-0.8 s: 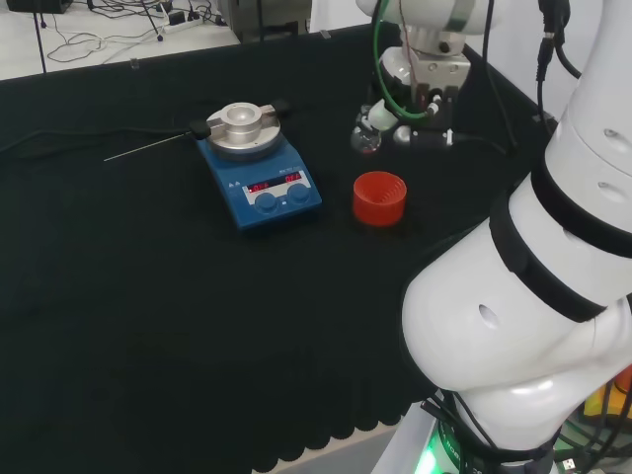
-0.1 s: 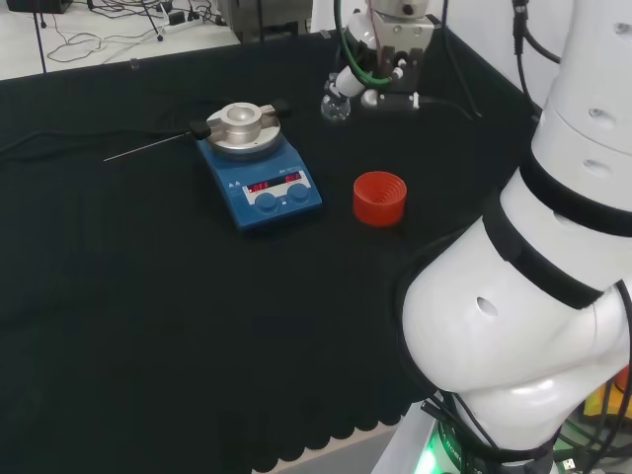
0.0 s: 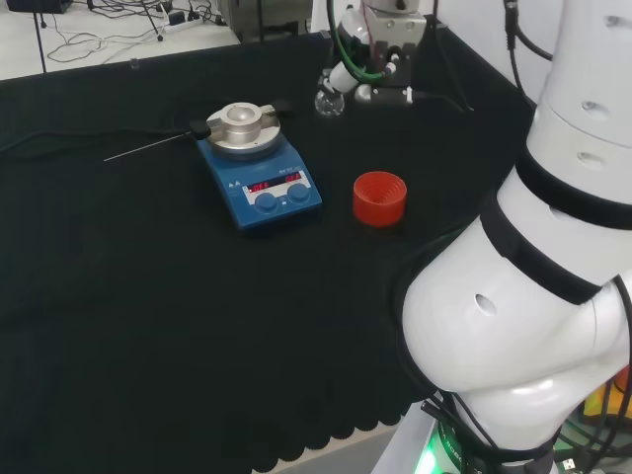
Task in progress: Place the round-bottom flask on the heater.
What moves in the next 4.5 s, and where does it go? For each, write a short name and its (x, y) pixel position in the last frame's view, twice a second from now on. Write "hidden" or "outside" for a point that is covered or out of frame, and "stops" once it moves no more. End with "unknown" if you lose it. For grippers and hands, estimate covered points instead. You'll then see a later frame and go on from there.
round-bottom glass flask: (329, 98) (294, 86) (260, 85) (247, 90) (242, 98) (239, 106) stops
robot's hand: (334, 79) (297, 67) (264, 65) (249, 71) (243, 78) (241, 86) (241, 92) (239, 97) (238, 95) (237, 73)

